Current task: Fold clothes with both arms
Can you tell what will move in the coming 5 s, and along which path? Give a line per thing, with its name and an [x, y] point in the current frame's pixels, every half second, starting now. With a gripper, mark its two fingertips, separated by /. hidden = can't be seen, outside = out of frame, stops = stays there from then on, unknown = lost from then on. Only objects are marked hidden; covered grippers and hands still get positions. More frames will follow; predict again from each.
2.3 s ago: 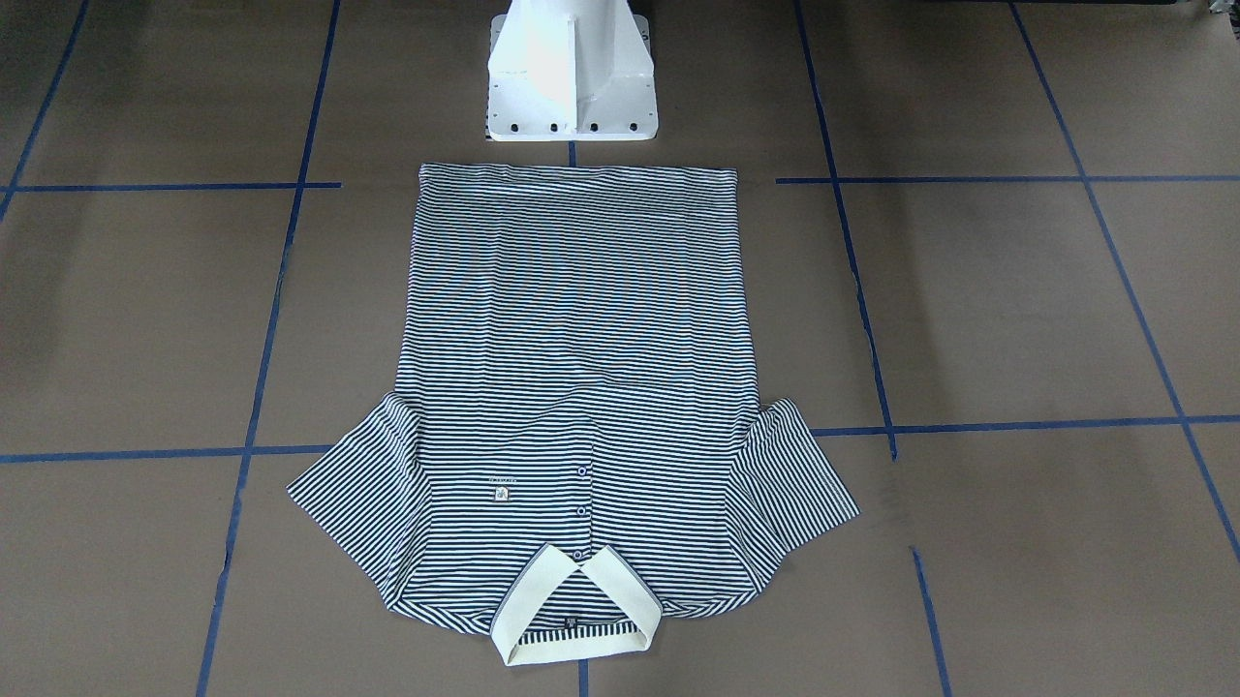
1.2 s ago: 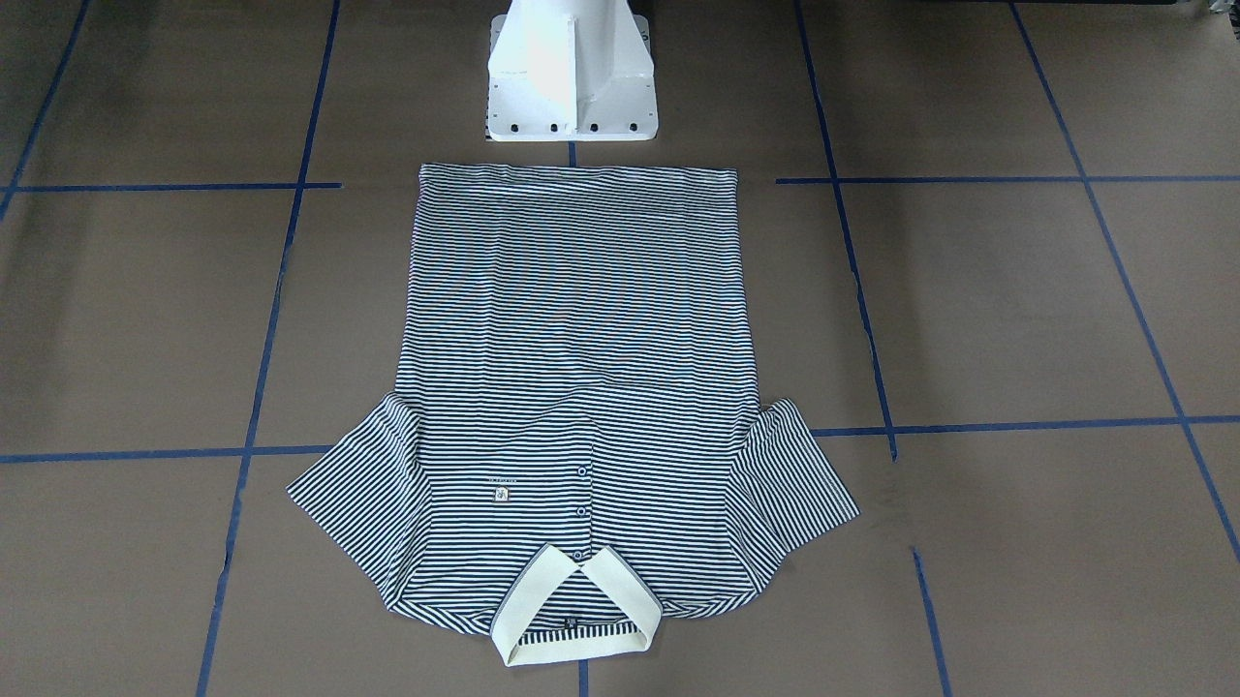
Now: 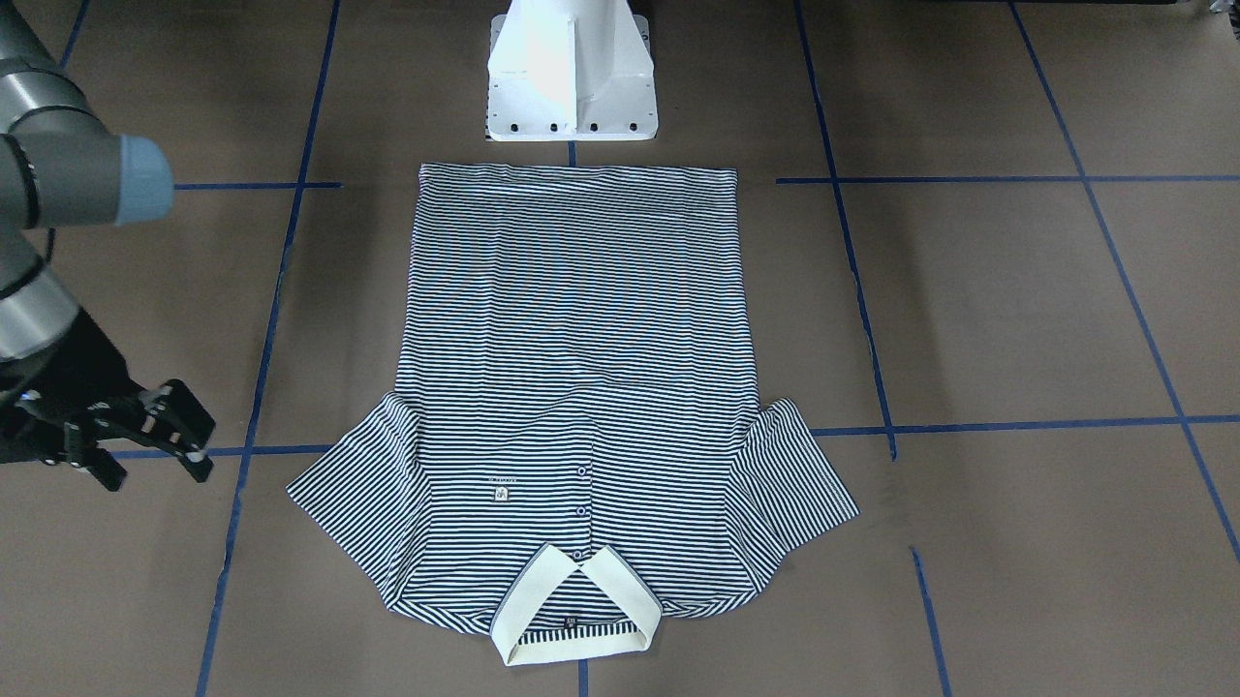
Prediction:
robot's left gripper: outside outside outside outside outside outside outside outside outside outside [1230, 416]/[1141, 372]
robot's right gripper: [203, 474]/[119, 483] [313, 490]/[246, 495] [324, 492]/[263, 495] [329, 499]/[272, 502] [340, 493]/[288, 496] [321, 496]/[312, 497] [327, 486]/[326, 486] [426, 492]/[425, 492] [482, 500]/[480, 500] [495, 499]/[438, 497] [353, 458]/[258, 471]

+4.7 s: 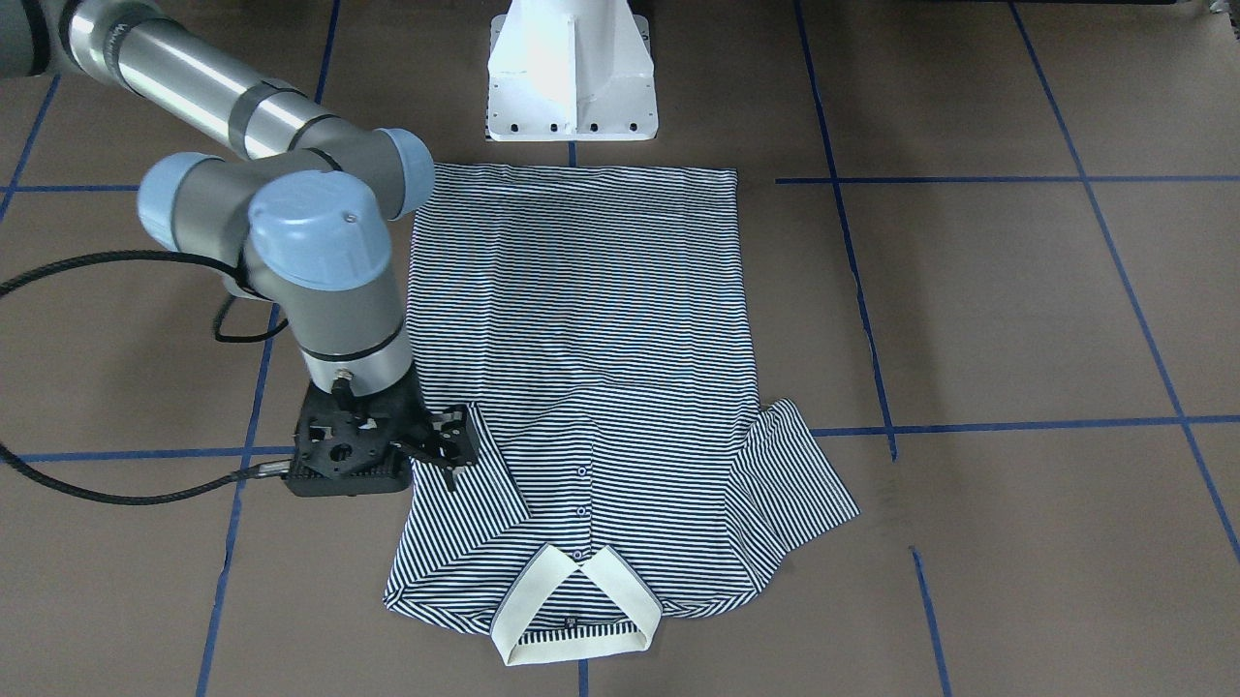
robot's left gripper: outside [1145, 434]/[1065, 398] [981, 469]/[923, 461] [896, 502]/[851, 503] [875, 516]/[830, 513] [868, 527]/[830, 523] [868, 529]/[832, 524] [861, 524]/[828, 520] [842, 524]/[841, 523] [812, 511]/[811, 511] [732, 497]/[731, 497]
robot's right gripper: [456, 486]/[370, 490] [287, 447]/[190, 462] [222, 442]/[123, 459] [219, 442]/[121, 459] stops

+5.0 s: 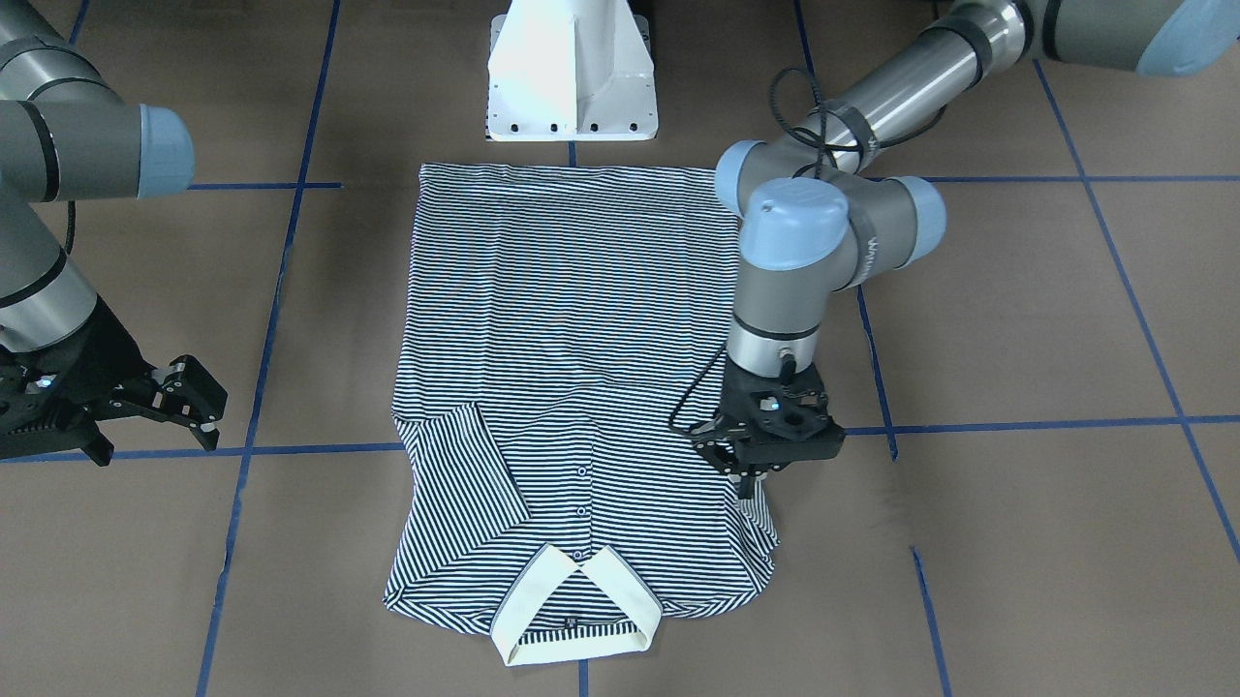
robot's left gripper: [737, 497]/[736, 497] [677, 496]/[675, 496] [684, 488]/[651, 490] [732, 400]/[654, 388] [745, 306]/[675, 288] [758, 234]/[699, 224] [751, 203]/[717, 200] [747, 174]/[722, 172] [743, 172]/[718, 170] [736, 180]/[712, 178] [734, 182]/[711, 180]
robot's right gripper: [212, 444]/[114, 458] [213, 444]/[115, 459] [223, 442]/[127, 455] [323, 382]/[239, 385] [442, 243]/[376, 243] [475, 177]/[420, 176] stops

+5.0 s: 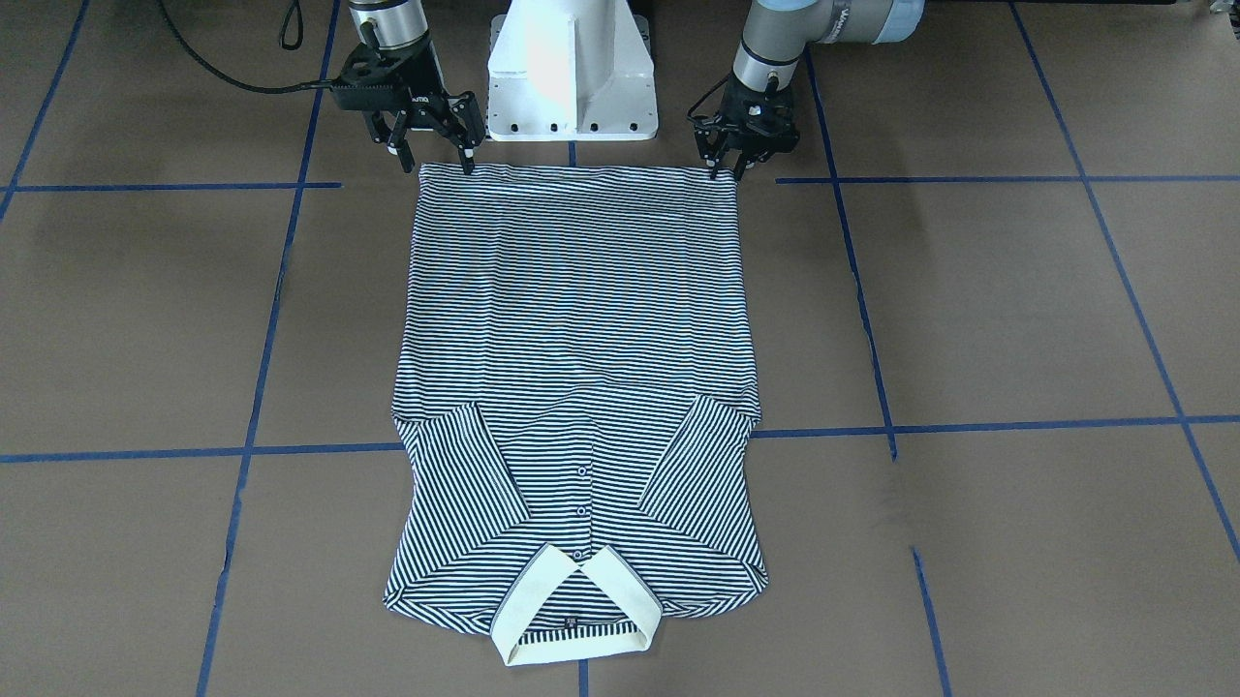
striped polo shirt: [577, 405] [577, 405] [577, 405] [577, 405] [577, 405] [577, 405] [577, 405] [576, 400] [565, 354] [555, 307] [553, 311]
robot's left gripper: [734, 182]/[711, 180] [725, 182]/[724, 182] [723, 180]/[722, 180] [716, 177]/[715, 177] [713, 176]/[712, 176] [713, 175]/[712, 175] [712, 175]/[712, 175] [711, 175]/[711, 175] [697, 141]/[696, 141] [690, 38]/[689, 38] [720, 75]/[719, 75]
robot's right gripper: [470, 173]/[414, 171] [471, 171]/[415, 170] [472, 168]/[420, 165] [460, 168]/[422, 161] [454, 174]/[420, 167] [451, 175]/[418, 168] [449, 177]/[418, 170] [436, 178]/[435, 177] [433, 158]/[432, 158] [375, 52]/[374, 52] [362, 60]/[360, 60]

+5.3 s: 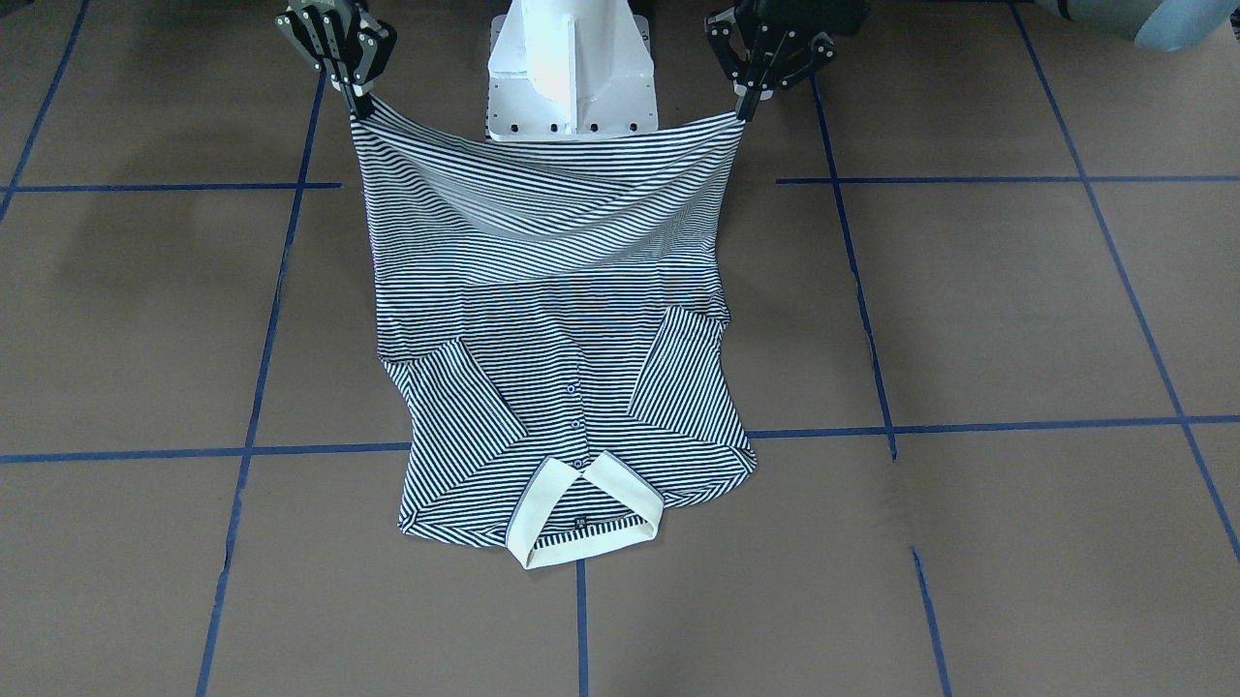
striped polo shirt: [556, 329] [564, 382] [569, 409] [571, 420] stops
robot's left gripper: [740, 120]/[739, 119] [755, 216]/[754, 216] [758, 341]/[757, 341] [754, 431]/[754, 431] [760, 451]/[758, 450] [793, 410]/[747, 402] [796, 322]/[729, 311] [749, 302]/[720, 301] [739, 301]/[711, 301] [729, 298]/[706, 297] [711, 294]/[710, 294]
robot's right gripper: [365, 114]/[363, 113] [341, 229]/[339, 228] [357, 403]/[356, 402] [388, 513]/[386, 512] [392, 508]/[389, 507] [408, 483]/[351, 471] [400, 443]/[322, 434] stops

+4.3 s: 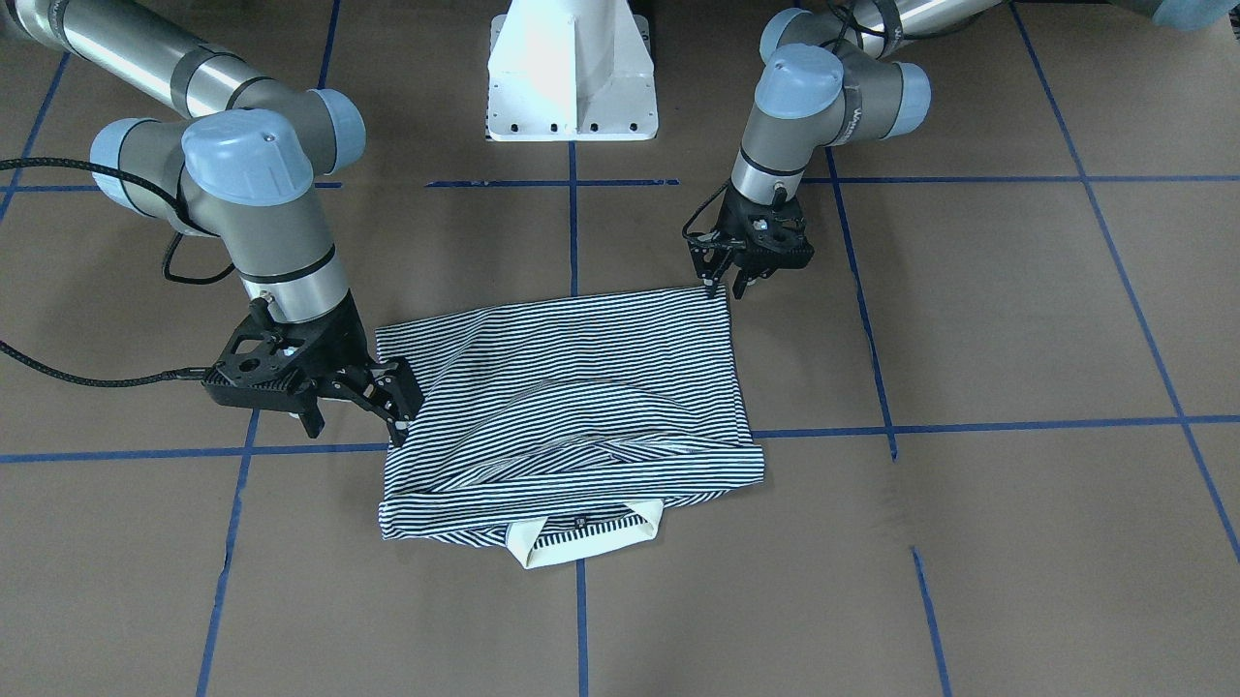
striped polo shirt: [568, 420] [571, 422] [574, 423] [611, 442] [680, 477] [715, 495] [726, 501] [736, 506] stops
robot's left gripper: [732, 299]/[707, 299] [715, 295]/[709, 295] [725, 305]/[724, 305] [822, 383]/[822, 383] [907, 523]/[906, 523] [944, 629]/[942, 629] [985, 592]/[913, 576] [987, 582]/[901, 562] stops
robot's right gripper: [400, 442]/[322, 434] [401, 442]/[323, 433] [400, 442]/[323, 434] [399, 442]/[322, 434] [399, 443]/[321, 434] [404, 441]/[327, 433] [469, 470]/[397, 455] [548, 505]/[504, 487] [581, 509]/[536, 492] [591, 511]/[547, 495] [602, 516]/[561, 500]

